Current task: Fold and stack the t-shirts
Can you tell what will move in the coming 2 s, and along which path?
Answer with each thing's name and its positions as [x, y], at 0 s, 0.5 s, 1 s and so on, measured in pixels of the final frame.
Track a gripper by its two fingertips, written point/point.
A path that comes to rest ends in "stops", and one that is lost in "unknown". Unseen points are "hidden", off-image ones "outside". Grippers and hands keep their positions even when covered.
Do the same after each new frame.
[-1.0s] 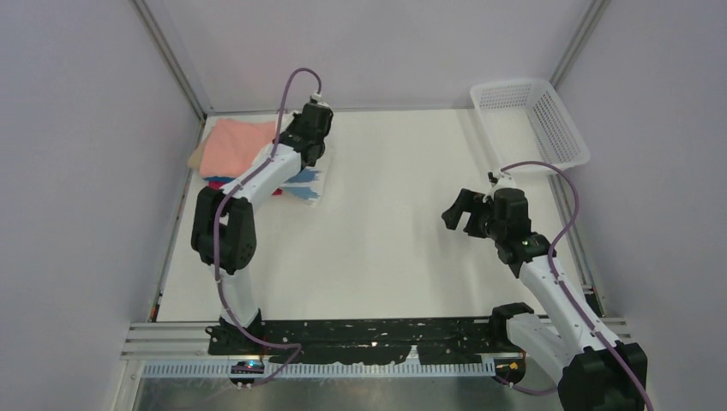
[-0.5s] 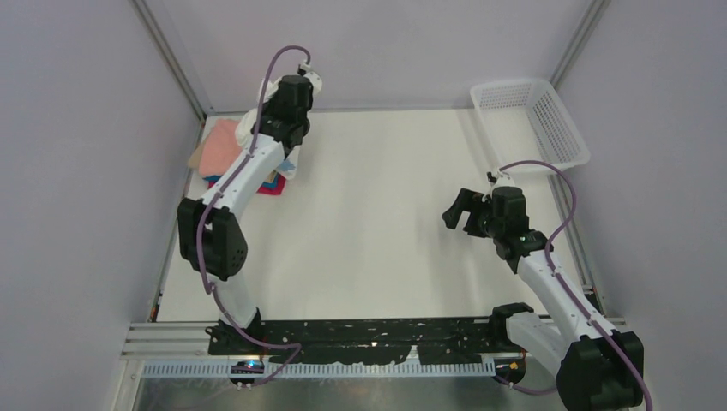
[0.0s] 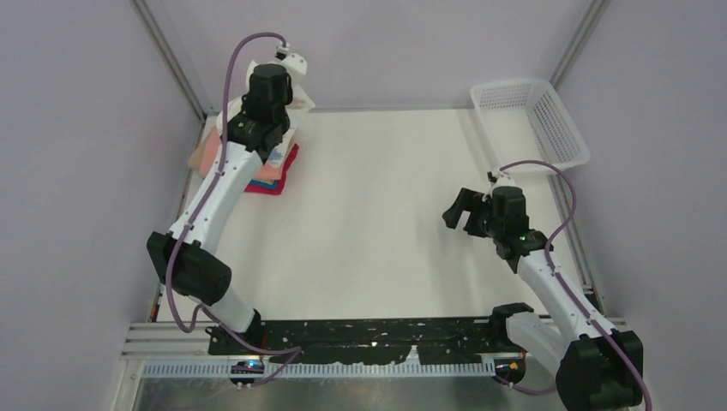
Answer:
white t-shirt with blue and brown print: [268, 114] [268, 137] [257, 145] stops
robot's left gripper: [253, 96]/[253, 96] [250, 111]/[250, 111] [226, 120]/[226, 120] [205, 112]/[234, 118] [215, 112]/[251, 109]

